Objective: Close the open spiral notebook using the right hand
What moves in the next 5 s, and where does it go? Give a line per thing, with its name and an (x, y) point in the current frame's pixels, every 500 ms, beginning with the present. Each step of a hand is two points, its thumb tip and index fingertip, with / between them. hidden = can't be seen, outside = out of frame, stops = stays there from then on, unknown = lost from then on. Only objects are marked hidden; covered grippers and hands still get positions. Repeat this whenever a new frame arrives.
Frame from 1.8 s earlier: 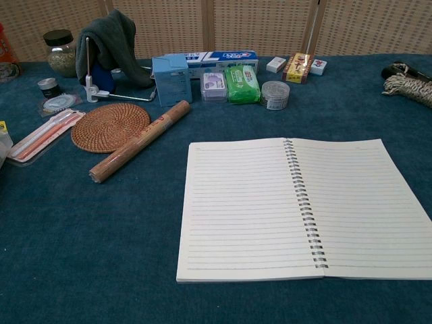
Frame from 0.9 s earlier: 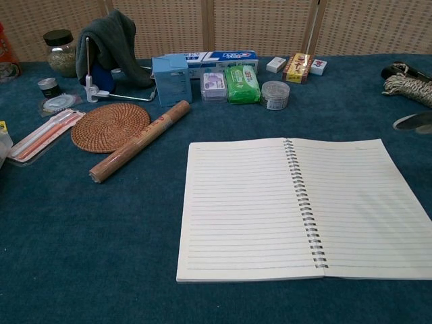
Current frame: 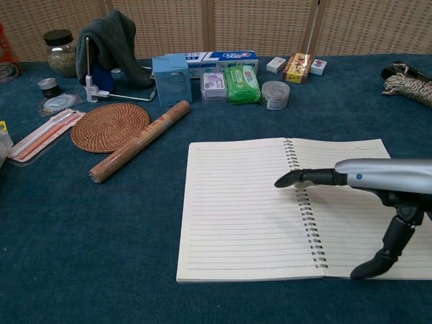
white spiral notebook: (306, 207) (315, 204) (343, 209) (343, 209) (343, 209) (353, 211) (392, 223) (424, 239) (431, 251) stops
five-fingered robot hand: (352, 275)/(275, 184) (360, 271)/(294, 192) (416, 292)/(342, 198) (405, 264)/(339, 174) (370, 235)/(323, 172) (362, 222)/(325, 174) (404, 238)/(365, 189) (431, 256)/(398, 205) (431, 248)/(416, 193) (431, 219)/(431, 161) outside

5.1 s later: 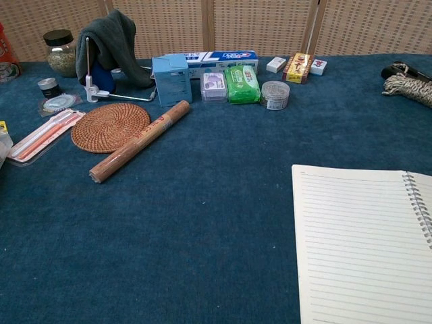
white spiral notebook: (431, 252) (431, 252) (431, 252) (431, 252) (431, 249) (419, 243) (381, 229) (351, 209) (328, 200) (302, 197) (290, 204)
five-fingered robot hand: outside outside outside outside outside outside outside outside (381, 174)/(368, 49) (333, 184)/(310, 76) (296, 192)/(266, 102)

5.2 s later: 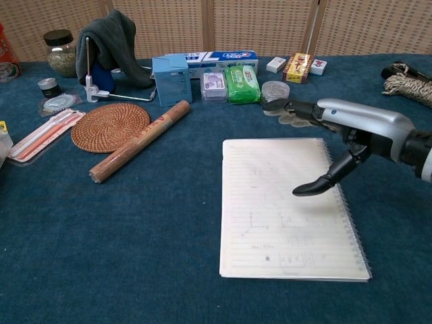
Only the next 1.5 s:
five-fingered robot hand: (293, 192)/(263, 107) (315, 164)/(286, 91) (385, 126)/(361, 35) outside

